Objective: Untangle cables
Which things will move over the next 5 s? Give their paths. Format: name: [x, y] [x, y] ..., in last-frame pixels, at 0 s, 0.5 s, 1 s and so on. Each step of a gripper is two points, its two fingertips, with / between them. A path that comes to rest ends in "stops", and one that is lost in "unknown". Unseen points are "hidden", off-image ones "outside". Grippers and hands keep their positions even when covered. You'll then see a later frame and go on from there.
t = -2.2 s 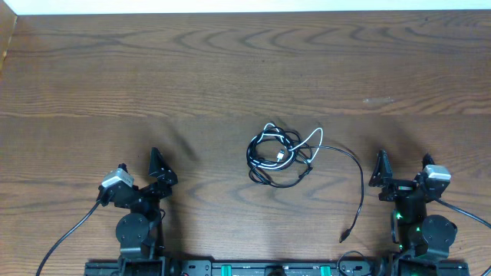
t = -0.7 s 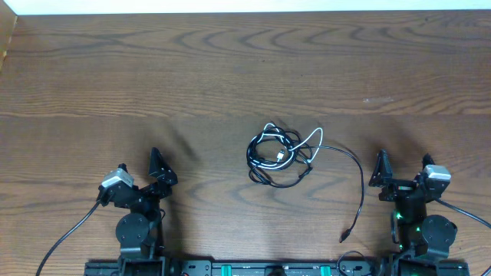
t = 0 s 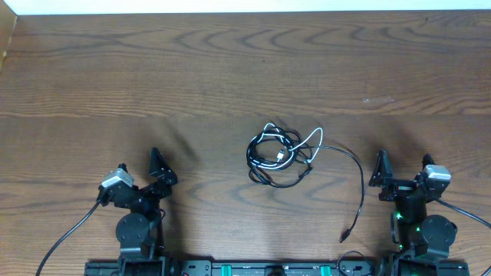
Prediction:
robot's left gripper: [123, 163]/[155, 149] [123, 163]/[155, 149] [152, 164]/[183, 155] [177, 156]/[206, 151] [178, 162]/[207, 155] [176, 166]/[206, 156] [187, 163]/[222, 157] [213, 146]/[249, 145] [232, 152]/[266, 153] [238, 144]/[267, 144] [238, 153]/[260, 152]

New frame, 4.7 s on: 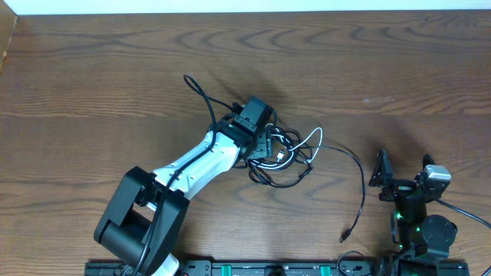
black cable: [293, 165] [292, 167] [295, 162] [298, 157] [299, 154] [299, 153] [299, 152] [300, 152] [301, 154] [301, 150] [302, 124]
white cable: [284, 147] [281, 151] [285, 144] [291, 140] [294, 137] [295, 136] [296, 135] [297, 135] [299, 136] [299, 133] [302, 117]
robot's left gripper: [239, 146]/[265, 145] [243, 156]/[252, 155] [249, 150]/[251, 149] [256, 138]/[258, 138] [256, 132]/[258, 132] [258, 126]/[260, 126] [258, 126]/[260, 126] [264, 128]/[266, 129] [266, 129]/[267, 129] [265, 122]/[266, 122] [269, 97]/[271, 97]
robot's right gripper: [382, 152]/[423, 156] [382, 152]/[423, 156] [382, 152]/[423, 156] [381, 152]/[422, 156] [364, 156]/[368, 163] [359, 160]/[362, 159] [351, 146]/[349, 156] [339, 142]/[339, 151] [335, 133]/[335, 133] [339, 123]/[339, 123] [326, 141]/[335, 144]

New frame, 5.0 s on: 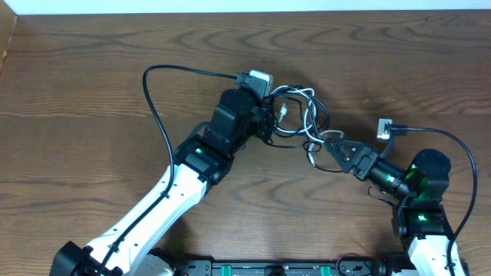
black cable: [302, 124] [299, 126] [311, 144] [317, 150] [320, 153] [324, 153] [327, 150] [330, 148] [331, 147] [329, 149] [326, 144]
white cable: [302, 117] [296, 119] [311, 137] [318, 143] [327, 146] [332, 144] [335, 135] [337, 130] [337, 135] [336, 136] [335, 127]
robot's left gripper: [269, 97]/[271, 97] [263, 93]/[265, 94] [282, 109]/[283, 110] [289, 115]/[291, 116] [292, 121]/[294, 122] [289, 133]/[290, 135] [288, 135]/[289, 137] [281, 123]/[302, 142] [286, 114]/[310, 135] [288, 114]/[311, 136] [303, 120]/[304, 121]
robot's right gripper: [326, 141]/[335, 144] [330, 135]/[330, 146] [326, 123]/[324, 134] [329, 116]/[326, 124] [327, 114]/[327, 115] [339, 99]/[339, 99] [351, 91]/[351, 91] [342, 98]/[342, 98] [338, 104]/[338, 104] [339, 110]/[339, 110] [337, 114]/[337, 114]

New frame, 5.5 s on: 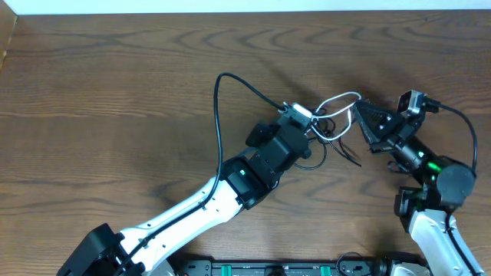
black cable: [323, 139] [312, 159] [313, 176] [308, 172] [306, 170] [306, 169] [306, 169] [311, 172] [309, 169] [309, 161] [309, 158]
white cable: [333, 118] [314, 149] [322, 168] [317, 173] [314, 175] [314, 173] [317, 166] [338, 146] [312, 166] [316, 153] [317, 149]
robot's left gripper: [281, 119]/[282, 120] [267, 144]/[268, 145] [282, 155]/[283, 157] [275, 148]/[276, 150] [275, 141]/[276, 143] [274, 140]/[275, 142] [275, 142]/[276, 143] [273, 149]/[273, 151] [268, 147]/[269, 149] [273, 139]/[274, 140] [273, 138]/[274, 140]
robot's right gripper: [355, 105]/[355, 105] [361, 102]/[361, 102] [342, 121]/[343, 122] [331, 136]/[332, 133] [313, 147]/[315, 144] [314, 146]/[315, 145] [319, 134]/[319, 134] [381, 100]/[381, 100] [403, 104]/[403, 104] [366, 124]/[366, 126] [317, 134]/[318, 139]

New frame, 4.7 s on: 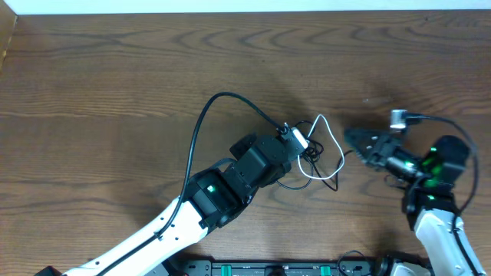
black cable: [309, 158] [309, 158] [309, 158] [309, 158] [309, 158] [310, 155] [307, 141] [303, 135] [303, 144] [306, 150] [307, 154]
white cable: [317, 149] [317, 149] [317, 150] [317, 150] [322, 143] [325, 145] [311, 138] [303, 128] [305, 130] [306, 133] [303, 135]
robot's left gripper: [273, 138]/[274, 140] [273, 138]/[274, 140] [273, 139]/[275, 140] [273, 139]/[275, 140] [274, 139]/[275, 141] [277, 136]/[278, 137] [271, 131]/[272, 131] [270, 131]/[272, 131] [285, 136]/[287, 136] [301, 146]/[303, 146] [257, 114]/[267, 116]
robot's right gripper: [341, 133]/[342, 137] [315, 129]/[317, 134] [314, 122]/[315, 127] [309, 125]/[310, 127] [317, 110]/[317, 110] [327, 116]/[327, 116] [334, 111]/[344, 116] [322, 133]/[326, 134] [302, 142]/[314, 147] [319, 145]/[319, 145] [325, 151]/[325, 151]

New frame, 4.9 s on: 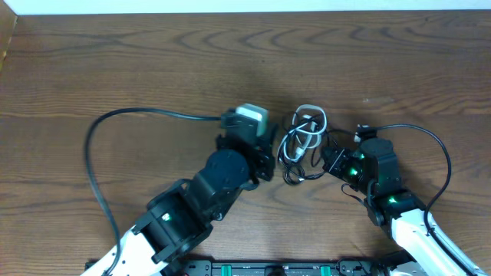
black cable: [307, 153] [305, 159] [308, 179] [313, 177] [315, 181] [315, 162] [302, 145] [284, 133] [288, 130] [301, 138] [304, 142]
white cable: [304, 133] [298, 140] [285, 164] [288, 162] [292, 167] [292, 151] [274, 137] [257, 132] [271, 135] [292, 143] [296, 147]
robot's left gripper: [269, 121]/[277, 124] [227, 117]/[266, 125] [257, 138]/[285, 162] [264, 154]/[286, 177] [280, 163]/[292, 175] [287, 152]/[288, 153] [282, 138]/[283, 139] [253, 125]/[255, 125] [276, 126]/[277, 126] [290, 135]/[292, 136] [294, 138]/[296, 139]
robot's right gripper: [323, 149]/[323, 149] [324, 149]/[324, 149] [311, 161]/[311, 161] [324, 157]/[324, 157] [322, 163]/[322, 163] [319, 169]/[324, 169] [320, 168]/[334, 169] [311, 160]/[324, 162] [309, 144]/[312, 143] [301, 143]/[305, 142] [301, 143]/[306, 141]

